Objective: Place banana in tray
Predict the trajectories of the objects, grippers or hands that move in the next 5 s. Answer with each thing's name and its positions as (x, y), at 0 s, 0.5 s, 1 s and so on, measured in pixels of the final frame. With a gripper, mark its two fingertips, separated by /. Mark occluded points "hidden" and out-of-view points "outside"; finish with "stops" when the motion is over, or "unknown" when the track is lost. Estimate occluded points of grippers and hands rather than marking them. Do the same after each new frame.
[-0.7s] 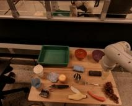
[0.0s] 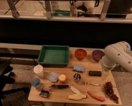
robot's right gripper: (103, 78)/(99, 63) (103, 78)/(99, 63) (103, 78)/(99, 63) (103, 78)/(99, 63) (103, 83)/(99, 67) (102, 85)/(98, 70) (100, 89)/(95, 73) (98, 92)/(92, 76) (97, 96)/(91, 80) (96, 100)/(88, 83) (94, 102)/(86, 86)

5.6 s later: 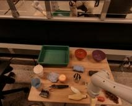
partly peeled banana: (77, 95) (77, 95) (77, 95) (77, 95) (77, 95) (77, 95) (77, 95) (77, 95) (77, 95) (75, 92) (73, 89)
robot's right gripper: (92, 105)/(84, 89) (91, 105)/(83, 89) (89, 103)/(82, 87) (85, 103)/(78, 87) (83, 103)/(76, 87) (84, 102)/(77, 86) (84, 103)/(78, 90) (84, 103)/(77, 88) (83, 103)/(77, 87) (81, 98)/(78, 90) (80, 94)/(80, 93)

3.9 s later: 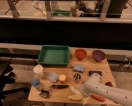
partly peeled banana: (77, 95) (75, 93) (74, 90) (72, 87) (70, 84) (68, 81) (67, 78) (65, 75) (63, 72) (62, 69) (60, 66)
robot's right gripper: (83, 103)/(77, 87) (82, 99)/(77, 90) (80, 94)/(79, 93) (82, 91)/(82, 90) (82, 89)/(82, 88) (82, 88)/(81, 86) (79, 82)/(78, 81) (75, 77)/(74, 76) (69, 73)/(68, 73) (66, 70)/(65, 70) (64, 68)/(64, 67)

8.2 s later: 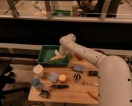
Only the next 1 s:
partly peeled banana: (58, 56) (58, 57) (56, 53)
robot's right gripper: (60, 58)/(60, 57) (60, 58)/(60, 57) (58, 56)/(58, 55)

